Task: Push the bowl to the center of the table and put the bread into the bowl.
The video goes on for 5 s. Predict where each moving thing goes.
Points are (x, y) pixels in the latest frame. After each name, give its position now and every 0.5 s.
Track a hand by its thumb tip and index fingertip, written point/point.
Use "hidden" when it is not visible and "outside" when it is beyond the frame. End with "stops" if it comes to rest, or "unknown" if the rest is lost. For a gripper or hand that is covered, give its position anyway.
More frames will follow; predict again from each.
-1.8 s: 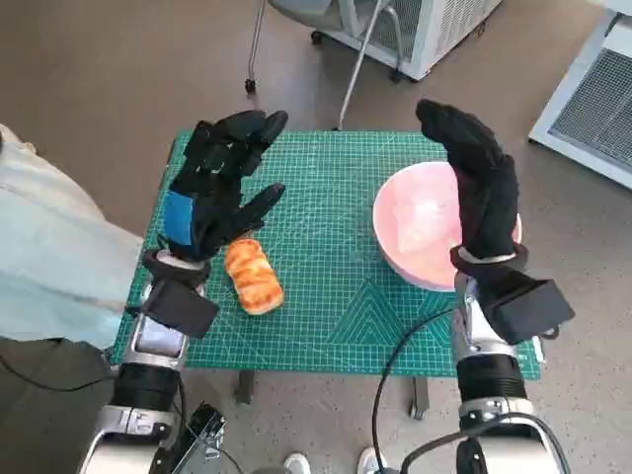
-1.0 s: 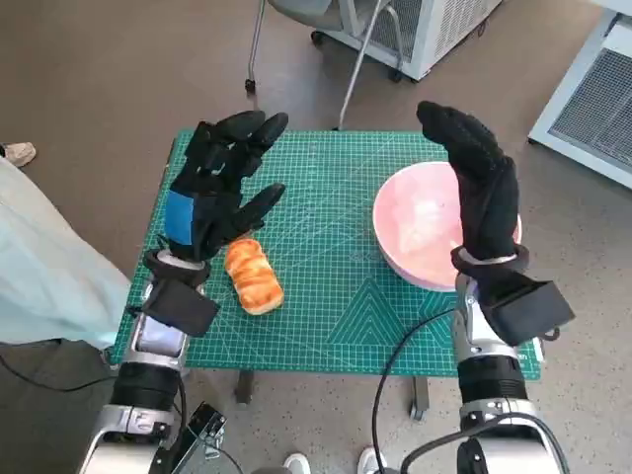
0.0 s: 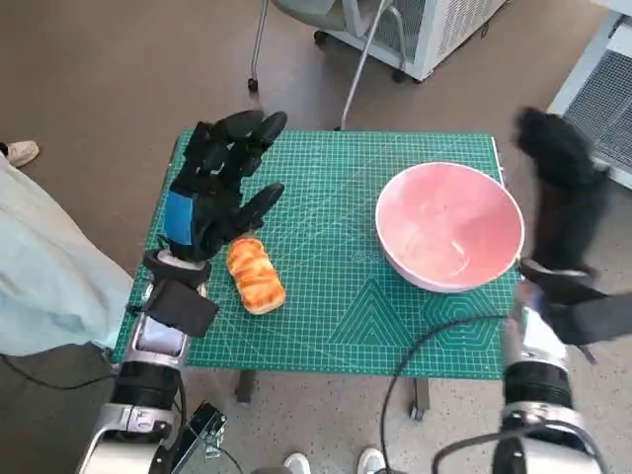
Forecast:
pink bowl: (446, 226) (446, 226) (442, 226) (420, 225) (387, 225) (352, 231) (343, 232) stops
left robot hand: (282, 186)/(284, 115) (282, 187)/(285, 117) (280, 188)/(284, 119) (269, 186)/(274, 116) (260, 187)/(263, 117) (237, 194)/(238, 127) (200, 217)/(208, 147) (160, 243)/(177, 168) (120, 270)/(147, 190) (134, 284)/(178, 207) (181, 287)/(235, 228)
right robot hand: (604, 170)/(523, 112) (617, 193)/(555, 154) (618, 208)/(571, 186) (575, 194)/(529, 178) (530, 173)/(487, 161) (486, 158)/(443, 151) (480, 156)/(420, 134) (485, 157)/(402, 114) (489, 158)/(385, 95) (494, 173)/(383, 106) (491, 173)/(387, 112)

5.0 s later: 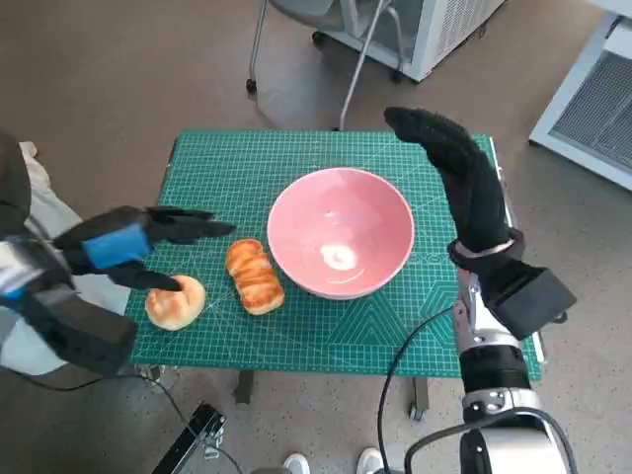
pink bowl: (340, 233) (340, 233) (335, 234) (326, 234) (323, 237) (333, 238) stops
left robot hand: (181, 287)/(235, 228) (213, 279)/(273, 239) (222, 285)/(281, 254) (217, 288)/(275, 261) (213, 279)/(270, 251) (226, 266)/(279, 237) (217, 260)/(270, 230) (202, 271)/(254, 240) (193, 283)/(242, 250) (202, 287)/(247, 246) (205, 290)/(254, 253)
right robot hand: (491, 173)/(387, 112) (495, 171)/(393, 115) (505, 170)/(409, 118) (512, 166)/(417, 118) (511, 166)/(417, 119) (503, 169)/(413, 123) (498, 172)/(409, 127) (502, 171)/(411, 127) (508, 169)/(415, 126) (511, 168)/(418, 126) (514, 171)/(421, 128)

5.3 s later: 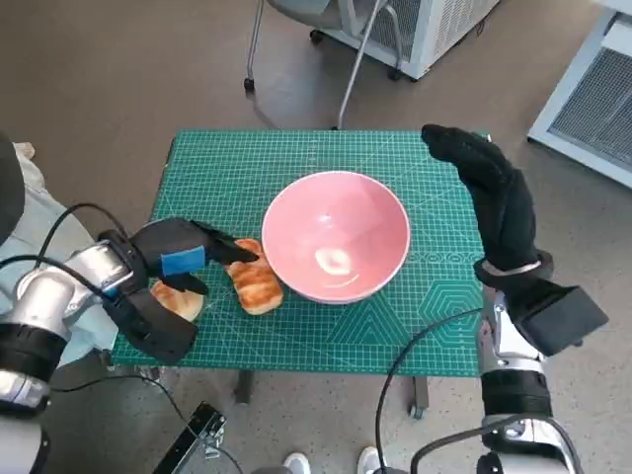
pink bowl: (336, 238) (336, 238) (338, 238) (350, 235) (357, 234) stops
long bread roll: (254, 276) (257, 274) (260, 273) (265, 276) (263, 284) (252, 292) (238, 274) (254, 227) (319, 190) (367, 220) (373, 237)
left robot hand: (207, 291)/(258, 258) (217, 287)/(263, 254) (227, 283)/(270, 252) (240, 283)/(284, 257) (245, 286)/(289, 268) (235, 288)/(279, 278) (218, 270)/(263, 258) (228, 225)/(278, 207) (289, 189)/(344, 165) (343, 220)/(391, 197) (354, 235)/(394, 201)
right robot hand: (518, 172)/(425, 129) (522, 177)/(429, 134) (524, 181)/(433, 138) (524, 182)/(433, 139) (527, 183)/(435, 141) (529, 184)/(438, 141) (527, 181)/(437, 139) (526, 173)/(433, 133) (523, 165)/(429, 125) (531, 164)/(434, 123) (545, 166)/(448, 121)

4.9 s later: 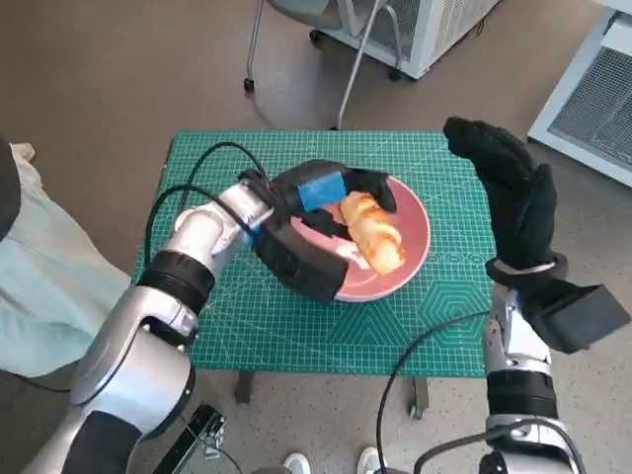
long bread roll: (371, 232) (369, 246) (348, 247) stops
round bread bun: hidden hidden (175, 302) (175, 302) (175, 302) (175, 302) (175, 302) (175, 302) (175, 299) (183, 262) (194, 202)
left robot hand: (353, 236)/(393, 208) (346, 226)/(386, 169) (319, 206)/(358, 127) (208, 229)/(236, 147) (150, 291)/(169, 214) (153, 317)/(173, 237) (160, 328)/(184, 254) (166, 331)/(192, 265) (167, 324)/(197, 265) (171, 289)/(207, 231) (178, 233)/(221, 174)
right robot hand: (544, 166)/(448, 121) (544, 166)/(447, 120) (540, 164)/(443, 119) (534, 164)/(436, 120) (527, 164)/(431, 124) (524, 163)/(426, 124) (525, 161)/(427, 123) (530, 160)/(432, 122) (535, 158)/(436, 119) stops

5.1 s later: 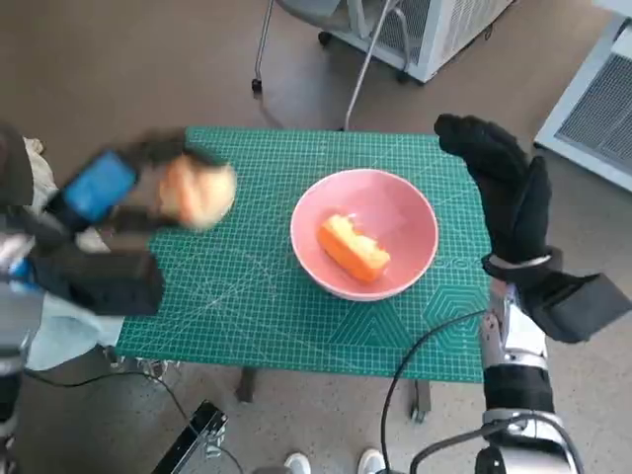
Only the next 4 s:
round bread bun: (196, 191) (276, 187) (356, 184) (368, 199) (371, 218) (378, 232) (381, 235) stops
left robot hand: (179, 222)/(223, 163) (260, 217)/(308, 167) (340, 212)/(393, 171) (351, 219)/(404, 174) (350, 227)/(394, 169) (346, 218)/(374, 143) (320, 193)/(333, 109) (293, 185)/(298, 102) (287, 190)/(294, 112)
right robot hand: (539, 158)/(438, 118) (539, 158)/(438, 118) (538, 158)/(438, 117) (543, 161)/(444, 117) (546, 160)/(447, 115) (545, 156)/(447, 110) (546, 144)/(443, 96) (548, 129)/(439, 76) (546, 122)/(436, 67)

